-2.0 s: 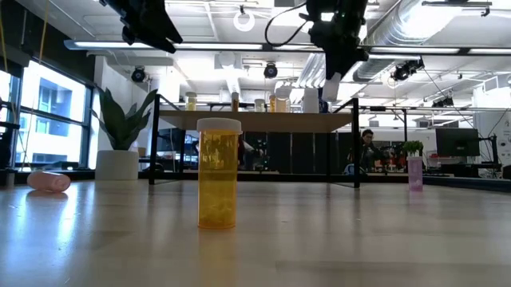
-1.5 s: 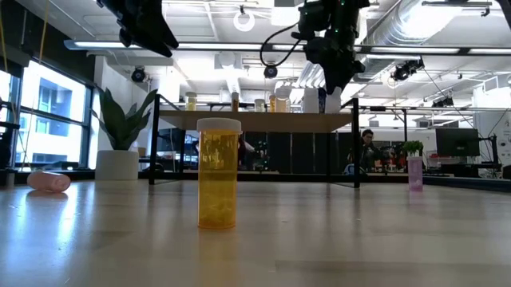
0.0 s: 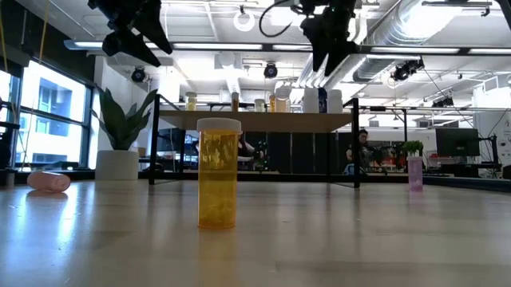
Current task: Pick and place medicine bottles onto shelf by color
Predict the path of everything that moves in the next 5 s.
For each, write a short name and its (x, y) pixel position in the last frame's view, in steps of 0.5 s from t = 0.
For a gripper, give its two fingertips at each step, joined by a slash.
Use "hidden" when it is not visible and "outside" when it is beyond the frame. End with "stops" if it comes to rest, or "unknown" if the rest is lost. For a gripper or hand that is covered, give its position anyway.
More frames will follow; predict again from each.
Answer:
pink pill bottle: (49, 182) (49, 182) (49, 182) (49, 182) (49, 182) (49, 182) (48, 182) (47, 182) (46, 182) (50, 180) (65, 173)
robot's left gripper: (160, 65)/(170, 54) (145, 72)/(160, 58) (124, 78)/(147, 65) (100, 97)/(131, 90) (58, 118)/(99, 116) (23, 145)/(69, 150) (24, 164)/(70, 171) (11, 180)/(58, 191) (13, 186)/(59, 196) (28, 192)/(51, 197) (58, 184)/(73, 187)
robot's right gripper: (315, 73)/(326, 78) (303, 59)/(314, 64) stops

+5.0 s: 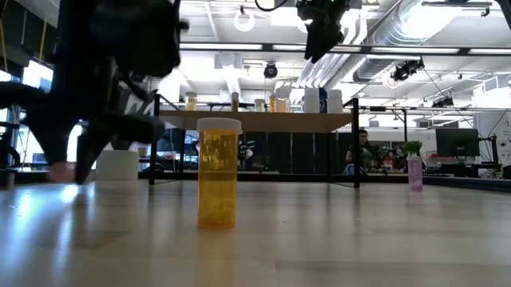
pink pill bottle: (65, 173) (145, 107) (175, 59) (193, 30) hidden hidden hidden hidden hidden (243, 46) (246, 85)
robot's left gripper: (62, 181)/(76, 184) (142, 117)/(152, 115) (186, 60)/(192, 55) (203, 23)/(205, 17) outside outside outside outside (226, 1)/outside (212, 21)/(222, 15) (210, 26)/(220, 21)
robot's right gripper: (306, 60)/(312, 64) (299, 45)/(302, 56) (275, 11)/(279, 29) outside outside outside outside outside outside (241, 35)/(245, 39) (242, 80)/(245, 82)

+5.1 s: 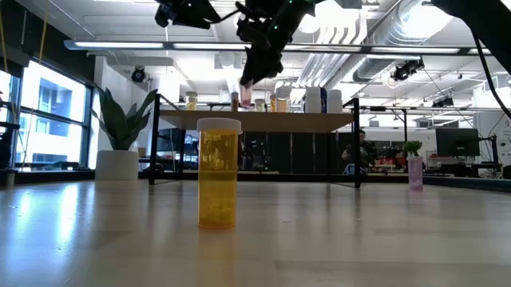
pink pill bottle: (246, 92) (253, 98) (257, 100) stops
robot's left gripper: (210, 26)/(220, 21) (209, 29)/(219, 24) (209, 31)/(218, 26) (208, 33)/(217, 29) (205, 38)/(214, 34) stops
robot's right gripper: (242, 84)/(245, 86) (250, 95)/(252, 97) (252, 97)/(255, 99) (252, 91)/(258, 95) (261, 51)/(267, 57) (304, 42)/(310, 49) (361, 56)/(372, 62) (390, 96)/(407, 101) (404, 127)/(423, 132) (405, 139)/(425, 144) (403, 149)/(422, 155)

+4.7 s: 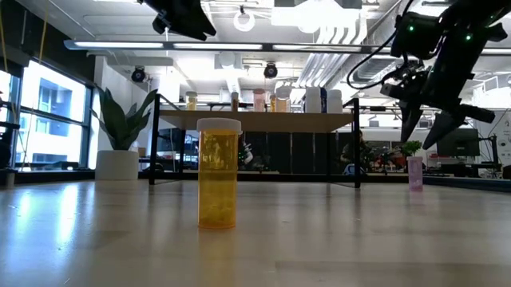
purple pill bottle: (415, 174) (415, 174) (415, 174) (415, 174) (421, 168) (412, 120) (381, 78) (346, 55) (315, 67) (303, 86) (300, 98)
robot's right gripper: (403, 144)/(423, 150) (403, 150)/(423, 155) (401, 161)/(421, 165) (404, 163)/(421, 167) (411, 161)/(422, 163) (407, 115)/(418, 116) (373, 55)/(382, 59) (343, 45)/(351, 48) (310, 58)/(316, 62) (297, 77)/(303, 81) (295, 93)/(301, 95)

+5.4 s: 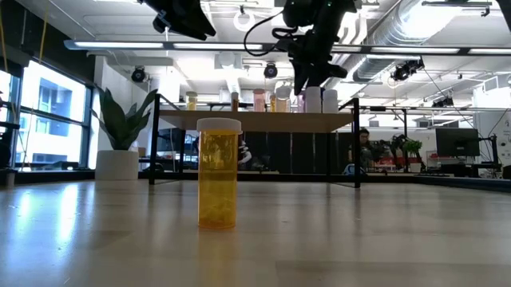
robot's left gripper: (206, 38)/(214, 35) (206, 38)/(214, 35) (206, 38)/(214, 35) (202, 46)/(209, 42) (205, 38)/(211, 32) (203, 35)/(208, 27) (200, 27)/(204, 15) (195, 9)/outside outside stops
robot's right gripper: (296, 97)/(302, 99) (295, 96)/(304, 100) (292, 88)/(303, 93) (297, 58)/(308, 64) (328, 56)/(338, 60) (358, 43)/(369, 46) (365, 24)/(375, 30) (427, 39)/(436, 49) outside outside outside

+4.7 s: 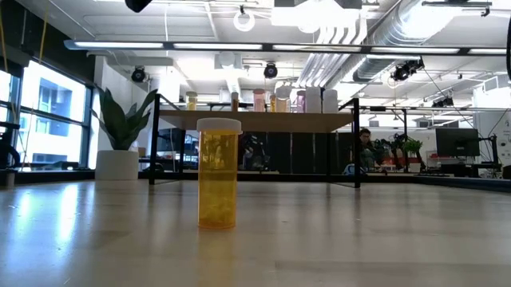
robot's right gripper: outside outside outside outside (380, 56)/(387, 69) outside outside outside outside outside outside

